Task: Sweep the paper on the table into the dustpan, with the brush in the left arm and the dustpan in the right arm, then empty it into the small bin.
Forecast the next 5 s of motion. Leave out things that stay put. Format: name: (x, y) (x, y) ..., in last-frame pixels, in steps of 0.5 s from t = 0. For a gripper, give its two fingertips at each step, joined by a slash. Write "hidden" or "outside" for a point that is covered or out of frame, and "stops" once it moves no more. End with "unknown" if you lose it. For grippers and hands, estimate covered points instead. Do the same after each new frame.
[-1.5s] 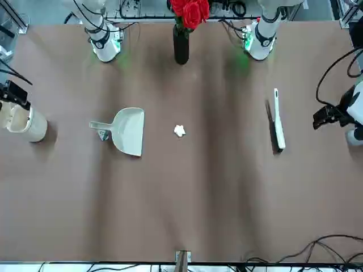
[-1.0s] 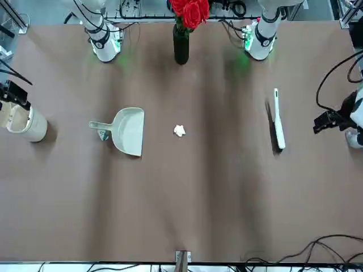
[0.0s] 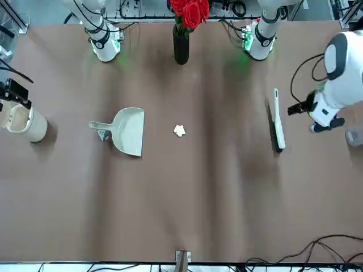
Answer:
pale green hand brush: (278, 123) (278, 123) (278, 123) (278, 123) (278, 123) (280, 122) (282, 123) (279, 129) (267, 135) (250, 136) (239, 136)
left gripper: (30, 108)/(1, 110) (39, 106)/(11, 110) (49, 103)/(20, 109) (55, 104)/(27, 111) (60, 104)/(34, 116) (62, 106)/(40, 128) (66, 109)/(49, 140) (73, 112)/(62, 147) (81, 113)/(73, 146) (86, 110)/(79, 143) (91, 110)/(85, 140)
right gripper: (298, 113)/(315, 124) (287, 111)/(301, 120) (276, 109)/(288, 116) (273, 110)/(284, 114) (274, 111)/(281, 113) (276, 111)/(282, 112) (277, 112)/(284, 113) (275, 117)/(281, 117) (263, 121)/(269, 121) (246, 122)/(252, 122) (235, 122)/(242, 122)

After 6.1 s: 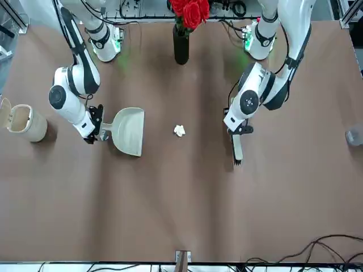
pale green hand brush: (235, 134) (235, 134) (235, 134) (234, 133) (224, 129) (211, 123) (205, 121) (200, 119) (195, 118) (193, 118) (189, 118)
pale green dustpan: (125, 131) (125, 131) (125, 133) (127, 135) (133, 134) (142, 132) (148, 130) (152, 129) (153, 129) stops
left gripper: (102, 114)/(96, 139) (102, 122)/(99, 134) (102, 126)/(101, 133) (105, 127)/(104, 134) (112, 126)/(111, 132) (122, 124)/(121, 130) (129, 122)/(128, 128) (134, 120)/(132, 126) (136, 120)/(134, 126) stops
right gripper: (231, 121)/(238, 121) (231, 121)/(238, 121) (231, 121)/(238, 121) (230, 120)/(236, 120) (221, 116)/(228, 116) (208, 112)/(215, 113) (202, 111)/(209, 112) (198, 110)/(204, 110) (193, 110)/(199, 110) (191, 110)/(197, 111) (187, 110)/(193, 111)

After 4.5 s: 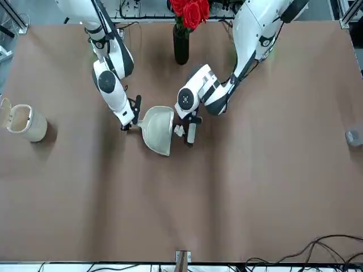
pale green hand brush: (193, 118) (189, 118) (187, 118) (183, 116) (176, 113) (176, 115) (180, 117) (180, 118) (176, 116) (172, 113) (179, 116)
crumpled white paper: (179, 131) (179, 131) (179, 130) (176, 128) (174, 128) (174, 128) (174, 128) (174, 129) (167, 129) (157, 128) (153, 126)
right gripper: (191, 110)/(197, 111) (187, 110)/(193, 111) (185, 110)/(191, 111) (181, 109)/(187, 109) (174, 105)/(180, 106) (173, 106)/(179, 106) (177, 109)/(183, 109) (177, 110)/(183, 111) (174, 108)/(180, 109) (170, 105)/(176, 106) (176, 108)/(183, 109)

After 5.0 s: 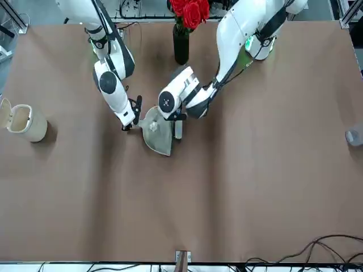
pale green hand brush: (179, 116) (200, 122) (224, 125) (250, 126) (273, 127) (281, 129) (282, 128) (279, 128) (277, 129) stops
pale green dustpan: (155, 129) (153, 129) (145, 134) (136, 140) (126, 144) (110, 141) (93, 138) (78, 137) (67, 136) (55, 133) (35, 128)
crumpled white paper: (153, 126) (152, 127) (145, 132) (137, 138) (127, 143) (112, 140) (95, 136) (81, 135) (72, 135) (60, 134) (40, 132)
left gripper: (137, 120)/(136, 126) (136, 120)/(134, 126) (129, 121)/(127, 127) (121, 122)/(118, 128) (112, 122)/(107, 127) (96, 114)/(91, 119) (78, 106)/(73, 110) (68, 101)/(62, 105) (63, 98)/(56, 100) (56, 93)/(49, 93) (43, 90)/(36, 88)
right gripper: (176, 108)/(183, 109) (196, 114)/(202, 114) (220, 116)/(227, 116) (246, 116)/(253, 116) (268, 116)/(276, 116) (278, 117)/(285, 117) (280, 117)/(287, 117) (276, 117)/(283, 117) (275, 117)/(281, 117) stops

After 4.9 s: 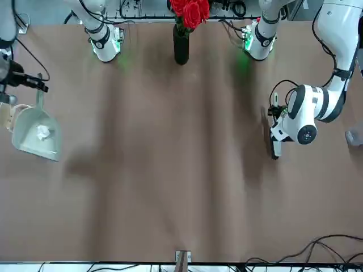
pale green dustpan: (37, 129) (25, 123) (28, 119) (31, 116) (32, 113) (31, 110) (30, 107) (27, 106) (23, 106) (24, 105) (30, 107)
crumpled white paper: (43, 133) (29, 129) (28, 125) (28, 121) (26, 118) (24, 116) (22, 114) hidden hidden hidden hidden
left gripper: (44, 90)/(37, 89) (36, 88)/(30, 86) (38, 86)/(32, 84) (40, 84)/(34, 82) (40, 82)/(34, 80) (37, 79)/(32, 76) (35, 75)/(30, 73) (32, 74)/(27, 71) (29, 73)/(24, 70) (29, 72)/(24, 70) (34, 75)/(29, 73)
right gripper: (273, 117)/(280, 117) (273, 117)/(280, 117) (273, 117)/(280, 117) (273, 117)/(280, 117) (272, 117)/(279, 117) (271, 116)/(278, 117) (270, 116)/(276, 117) (269, 116)/(277, 117) (267, 116)/(278, 118) (273, 117)/(287, 122) (298, 119)/(316, 127)

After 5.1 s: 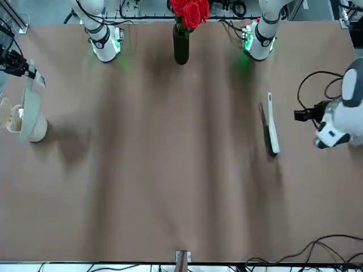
pale green dustpan: (31, 108) (27, 109) (24, 110) (37, 122) (58, 139) (79, 146) (98, 143) (116, 138) (128, 129) (119, 132) (110, 134)
left gripper: (35, 75)/(30, 73) (32, 73)/(26, 71) (28, 71)/(22, 69) (43, 81)/(36, 79) (60, 94)/(52, 95) (69, 104)/(61, 108) (83, 115)/(77, 120) (95, 123)/(92, 130) (108, 123)/(108, 130) (97, 127)/(96, 134) (86, 131)/(85, 138)
right gripper: (303, 120)/(322, 128) (308, 111)/(331, 114) (312, 102)/(339, 101) (314, 94)/(346, 86) (323, 89)/(349, 83) (327, 89)/(353, 82) (324, 93)/(351, 87) (329, 94)/(355, 87) (328, 95)/(354, 89) (324, 96)/(350, 91) (320, 97)/(347, 93)

